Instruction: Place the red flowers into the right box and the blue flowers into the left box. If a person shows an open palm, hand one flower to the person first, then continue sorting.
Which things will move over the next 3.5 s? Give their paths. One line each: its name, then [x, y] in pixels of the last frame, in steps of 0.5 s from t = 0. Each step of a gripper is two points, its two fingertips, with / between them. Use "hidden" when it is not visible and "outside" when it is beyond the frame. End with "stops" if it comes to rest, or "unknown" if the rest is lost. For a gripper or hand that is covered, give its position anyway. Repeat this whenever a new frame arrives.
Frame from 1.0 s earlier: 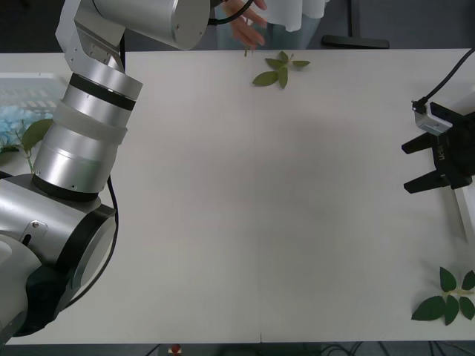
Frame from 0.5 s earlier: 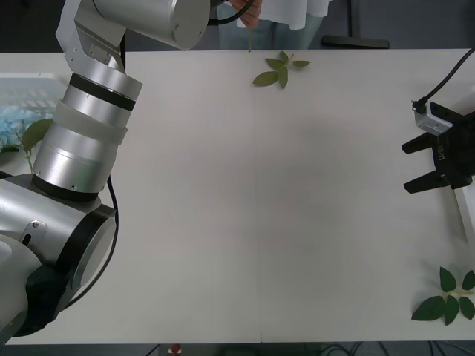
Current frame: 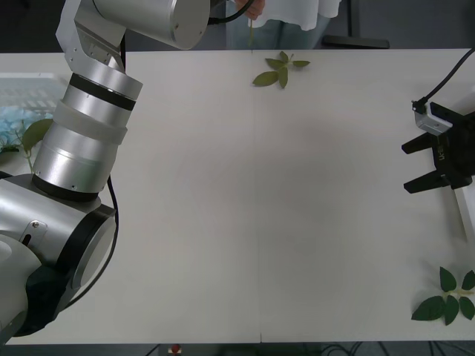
robot's left gripper: outside outside outside outside [160, 43]/outside [99, 82]/[103, 41] [94, 88]/[102, 50] [102, 93]/[114, 49]

